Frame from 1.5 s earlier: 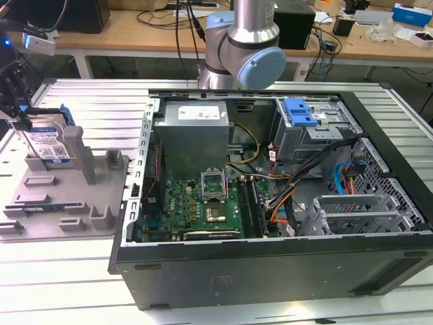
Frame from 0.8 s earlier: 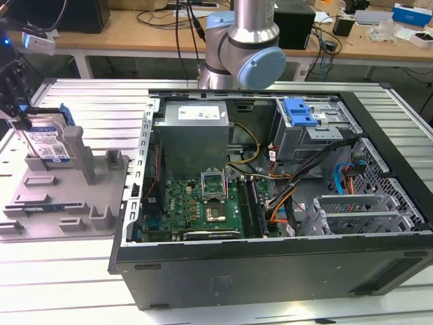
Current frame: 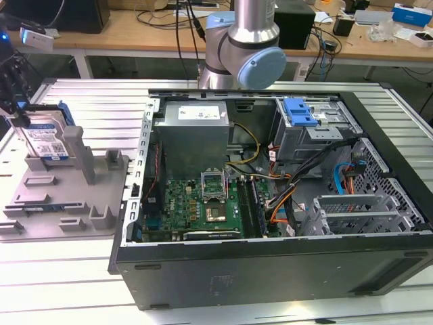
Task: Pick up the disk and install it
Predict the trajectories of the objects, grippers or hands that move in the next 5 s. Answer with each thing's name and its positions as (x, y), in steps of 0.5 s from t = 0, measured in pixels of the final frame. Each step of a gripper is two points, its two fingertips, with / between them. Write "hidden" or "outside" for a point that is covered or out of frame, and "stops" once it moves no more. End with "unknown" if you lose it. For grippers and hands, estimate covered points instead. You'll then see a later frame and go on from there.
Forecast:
hard disk in blue caddy: (49, 137) (46, 133) (44, 129) (41, 124) (37, 116) (34, 110) (31, 103) (28, 97) (25, 90) (21, 82) (17, 71)
gripper: (28, 118)/(22, 126) (26, 114)/(20, 122) (24, 110)/(17, 118) (20, 103)/(13, 111) (16, 96)/(10, 105) (13, 89)/(6, 98) (9, 83)/(2, 91) (5, 75)/outside (1, 68)/outside outside outside

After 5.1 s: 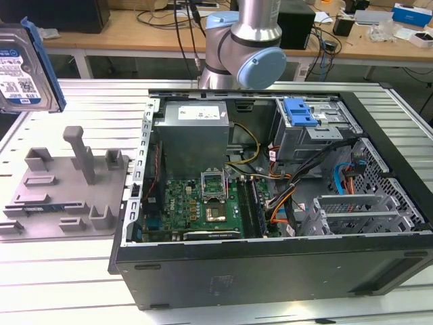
hard disk in blue caddy: (16, 68) (12, 59) (10, 52) (11, 49) (12, 47) (13, 44) (19, 44) (32, 47) (48, 52) (65, 57) (81, 62)
gripper: outside outside outside outside outside outside outside (2, 17)/outside (20, 21)/(11, 29) (33, 25)/(24, 33) (52, 30)/(44, 38)

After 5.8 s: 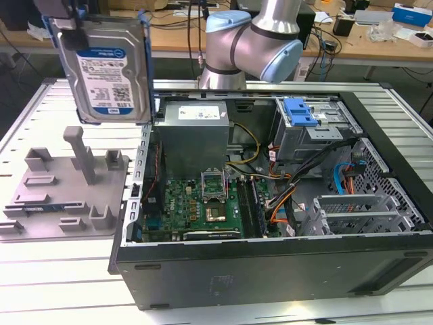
hard disk in blue caddy: (108, 70) (127, 78) (145, 86) (170, 94) (199, 99) (228, 102) (258, 106) (275, 108) stops
gripper: (84, 40)/(78, 49) (103, 47)/(98, 56) (119, 53)/(114, 64) (139, 61)/(135, 72) (167, 65)/(166, 77) (198, 68)/(199, 81) (230, 72)/(233, 84) (253, 74)/(257, 86) stops

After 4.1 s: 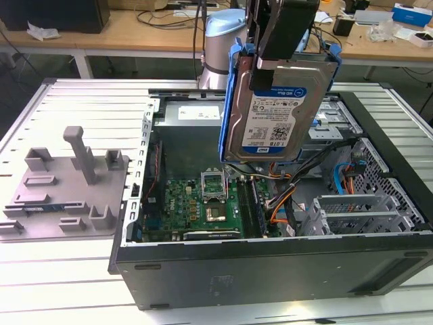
hard disk in blue caddy: (275, 108) (275, 108) (275, 108) (275, 108) (276, 107) (279, 108) (280, 109) (284, 111) (299, 118) (314, 125) (335, 131)
gripper: (253, 74)/(257, 86) (253, 74)/(257, 87) (253, 74)/(258, 87) (253, 74)/(258, 87) (253, 73)/(258, 86) (256, 74)/(261, 88) (256, 75)/(261, 88) (258, 78)/(262, 92) (268, 85)/(273, 99) (291, 93)/(298, 109) (313, 96)/(322, 112)

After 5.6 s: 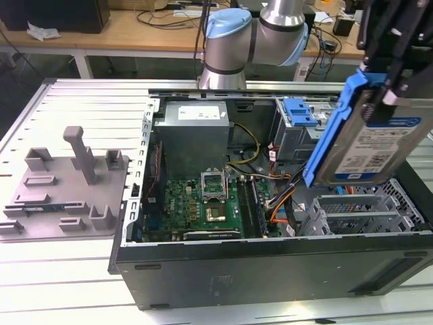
hard disk in blue caddy: (379, 135) (392, 136) (401, 137) (404, 137) (406, 138) (407, 139) (406, 140) (405, 142) (404, 143) (402, 145) (402, 147)
gripper: (360, 100)/(372, 117) (378, 101)/(391, 118) (386, 102)/(400, 118) (390, 103)/(404, 119) (391, 103)/(404, 120) (390, 104)/(404, 121) (389, 106)/(402, 123) (388, 108)/(401, 124) (387, 110)/(400, 126) (386, 112)/(399, 128) (385, 113)/(398, 130)

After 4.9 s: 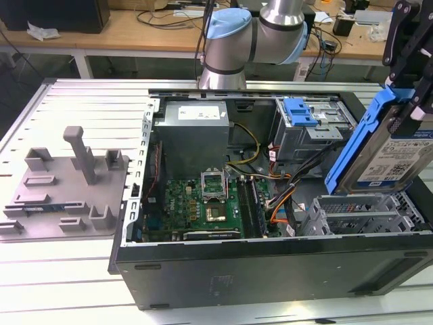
hard disk in blue caddy: (402, 146) (401, 148) (399, 150) (398, 153) (396, 156) (394, 159) (393, 162) (391, 165) (389, 168) (386, 171) (384, 174)
gripper: (385, 113)/(398, 130) (385, 115)/(398, 131) (383, 117)/(396, 134) (382, 120)/(394, 136) (380, 126)/(392, 142) (379, 129)/(391, 146) (378, 131)/(390, 148) (376, 135)/(388, 151) (374, 138)/(386, 155) (372, 142)/(384, 158) (371, 145)/(382, 162)

